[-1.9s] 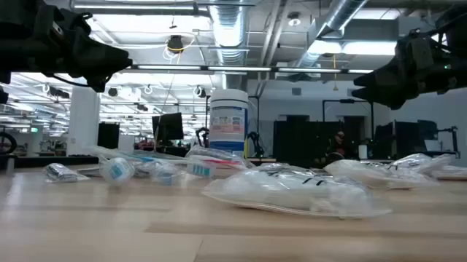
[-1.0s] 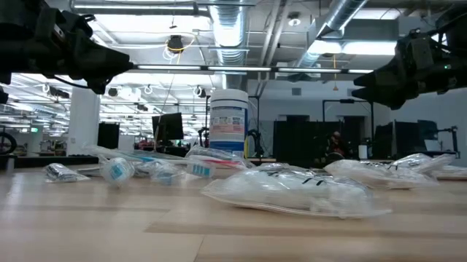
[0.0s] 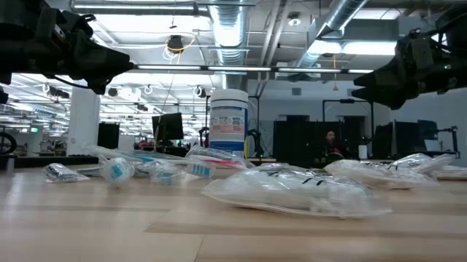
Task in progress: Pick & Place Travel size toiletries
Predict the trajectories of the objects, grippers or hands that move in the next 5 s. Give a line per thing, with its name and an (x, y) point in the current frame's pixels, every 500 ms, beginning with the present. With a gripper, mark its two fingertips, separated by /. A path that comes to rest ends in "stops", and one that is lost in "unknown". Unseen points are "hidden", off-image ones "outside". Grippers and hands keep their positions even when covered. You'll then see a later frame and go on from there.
robot's left gripper: (134, 66)/(130, 60) (134, 65)/(131, 59) (134, 63)/(131, 57) (134, 63)/(131, 57) (134, 62)/(131, 56) (134, 42)/(131, 36) outside outside outside outside outside
robot's right gripper: (353, 85)/(352, 95) (353, 85)/(352, 95) (353, 85)/(352, 95) (353, 85)/(352, 95) (353, 85)/(352, 95) (353, 85)/(352, 95) (353, 85)/(352, 95) (353, 85)/(352, 95) (353, 85)/(352, 95) (352, 80)/(351, 91) (369, 6)/(359, 31)

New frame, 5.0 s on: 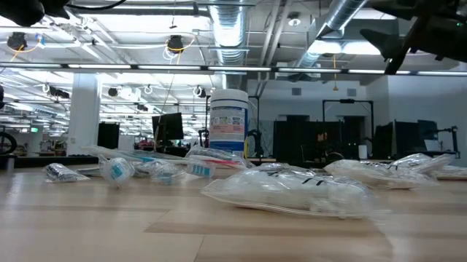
robot's right gripper: (369, 6)/(359, 31) (354, 15)/(344, 41) (392, 89)/(365, 113) (408, 141)/(379, 130) (392, 169)/(367, 152) (383, 192)/(366, 178) (378, 144)/(378, 143) (415, 22)/(415, 22) outside outside outside

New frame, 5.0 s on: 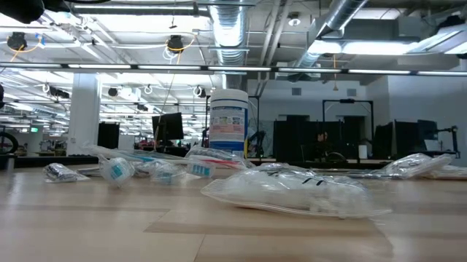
robot's right gripper: outside outside outside outside outside outside outside outside outside (465, 73)/(465, 73) (405, 117)/(404, 112)

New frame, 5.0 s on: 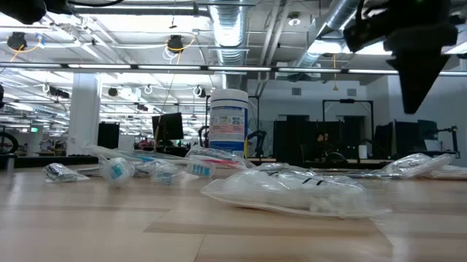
black comb in plastic sleeve: (358, 175) (358, 175) (358, 175) (358, 175) (358, 175) (354, 175) (350, 175) (347, 176) (343, 176) (335, 168) (326, 160)
robot's left gripper: outside outside outside outside outside outside outside outside outside (219, 32)/(214, 29) (237, 43)/(231, 41)
robot's right gripper: (405, 117)/(404, 112) (382, 159)/(376, 148) (384, 179)/(377, 169) (379, 187)/(375, 182) (374, 187)/(373, 184) (363, 176)/(363, 175) (362, 172)/(362, 172) (360, 169)/(360, 169) (349, 177)/(349, 177) (355, 183)/(355, 183) (328, 145)/(328, 145)

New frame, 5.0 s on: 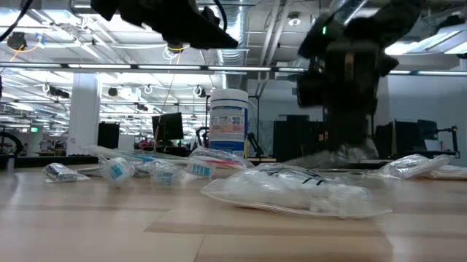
black comb in plastic sleeve: (326, 160) (341, 184) (341, 184) (342, 184) (342, 182) (339, 174) (338, 172) (338, 172) (338, 172) (339, 172) (334, 172)
wrapped red toothbrush: (222, 160) (235, 170) (241, 170) (241, 170) (241, 170) (241, 170) (241, 170) (241, 170) (241, 170) (238, 169) (234, 168)
robot's left gripper: (237, 43)/(231, 41) (225, 35)/(218, 30) (227, 32)/(220, 28) (227, 29)/(219, 23) (272, 75)/(264, 73) (279, 99)/(272, 103) (287, 103)/(278, 107) (309, 138)/(304, 154) (305, 147)/(300, 158) (308, 158)/(302, 169) (312, 176)/(309, 182)
robot's right gripper: (328, 145)/(328, 145) (338, 98)/(338, 102) (359, 145)/(358, 148) (362, 177)/(362, 177) (373, 194)/(373, 194) (368, 200)/(368, 200) (373, 201)/(373, 201) (372, 201)/(372, 201) (371, 201)/(371, 201) (368, 199)/(368, 199) (359, 195)/(359, 195)

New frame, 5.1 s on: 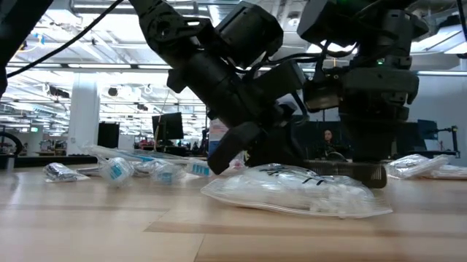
black comb in plastic sleeve: (332, 172) (292, 102) hidden hidden hidden hidden hidden hidden hidden hidden hidden
robot's left gripper: (308, 180)/(308, 182) (267, 109)/(267, 109) outside outside outside outside outside outside outside outside outside
robot's right gripper: (350, 187)/(350, 187) (310, 64)/(311, 73) outside outside outside outside outside outside outside outside outside

